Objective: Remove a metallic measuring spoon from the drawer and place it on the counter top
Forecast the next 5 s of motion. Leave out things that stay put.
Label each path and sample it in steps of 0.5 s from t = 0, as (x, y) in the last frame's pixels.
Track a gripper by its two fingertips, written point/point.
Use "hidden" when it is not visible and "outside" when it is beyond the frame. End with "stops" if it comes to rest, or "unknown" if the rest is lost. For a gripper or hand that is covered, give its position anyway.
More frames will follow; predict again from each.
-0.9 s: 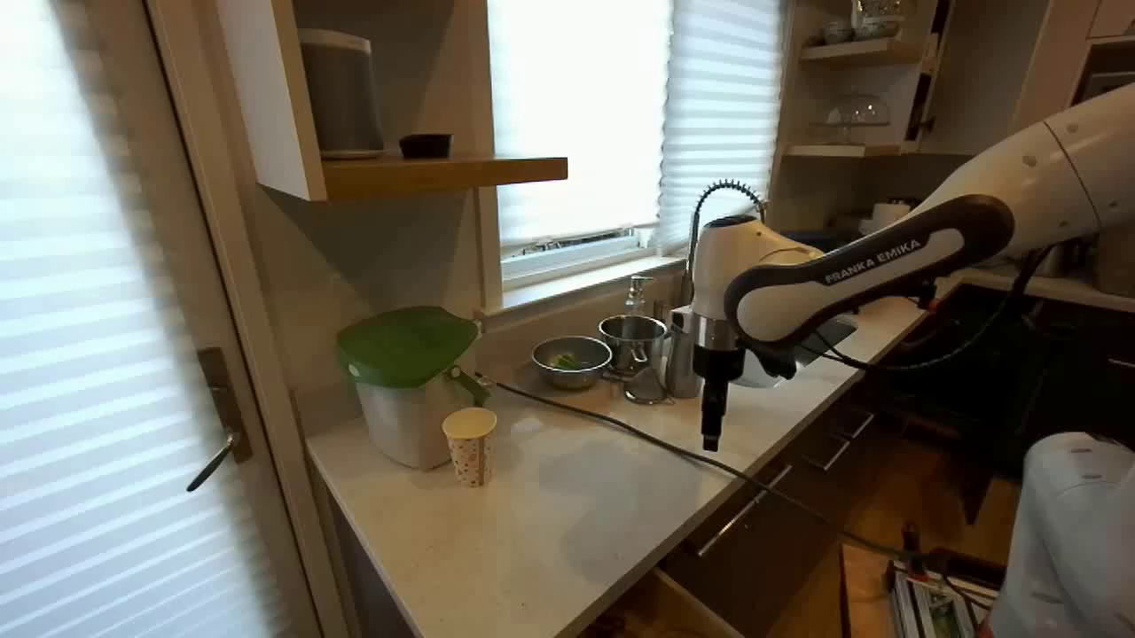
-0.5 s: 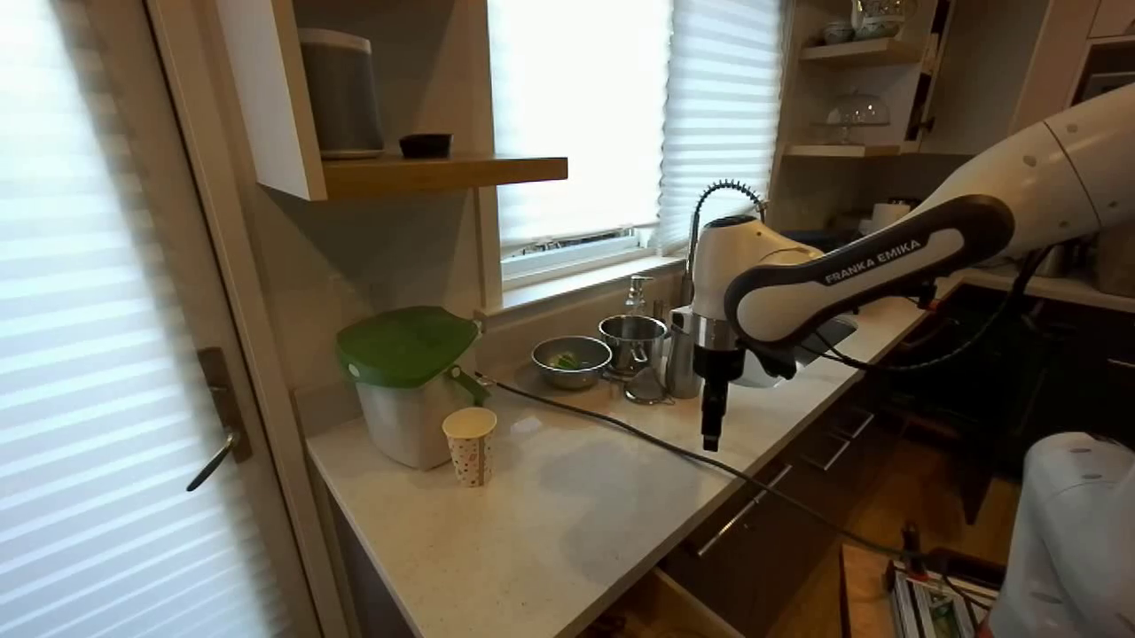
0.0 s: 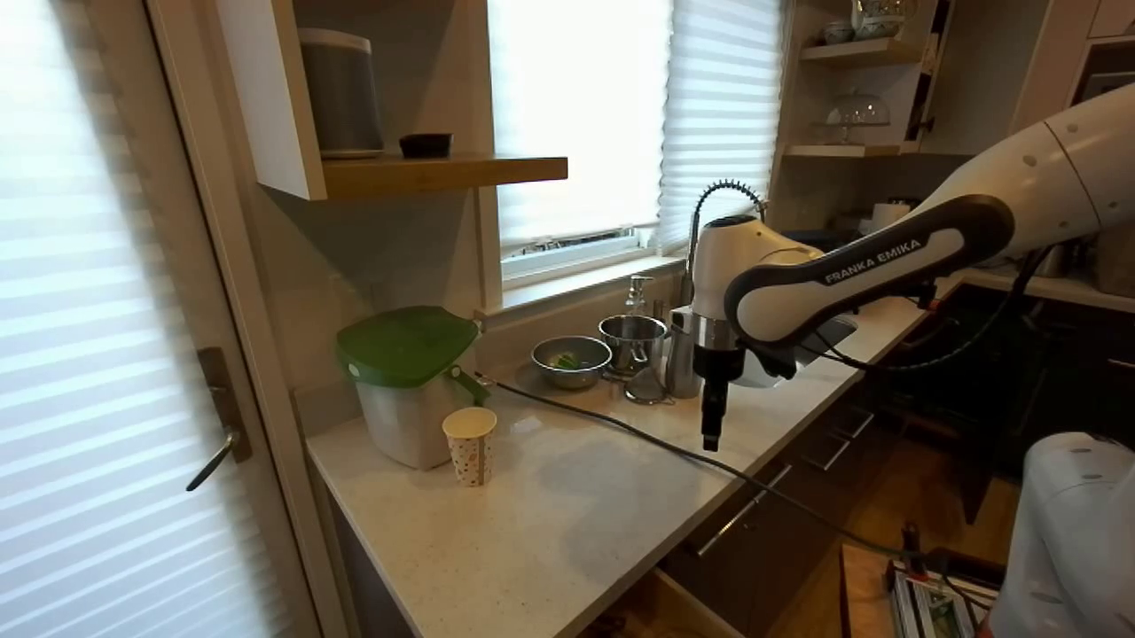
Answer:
gripper: (715, 416)/(712, 448) (715, 416)/(712, 448) (715, 416)/(712, 448) (715, 416)/(712, 448) (715, 416)/(712, 448) (699, 467)/(694, 502) (697, 562)/(694, 614) (699, 583)/(693, 636) (694, 624)/outside outside outside

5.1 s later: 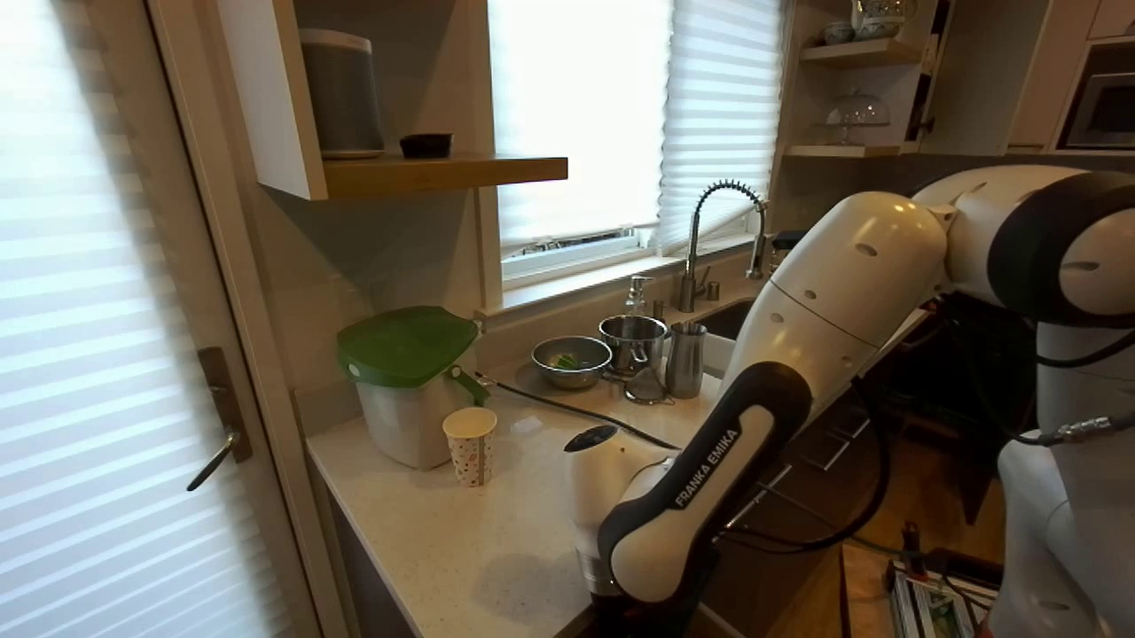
metal measuring spoon: hidden hidden hidden hidden hidden (664, 612) (656, 540) (634, 515) (620, 520) stops
gripper: outside outside outside outside outside (672, 611)/(654, 635) (668, 528)/(650, 549) (640, 513)/(623, 532) (628, 520)/(612, 539) (631, 500)/(602, 531) (637, 442)/(601, 473)

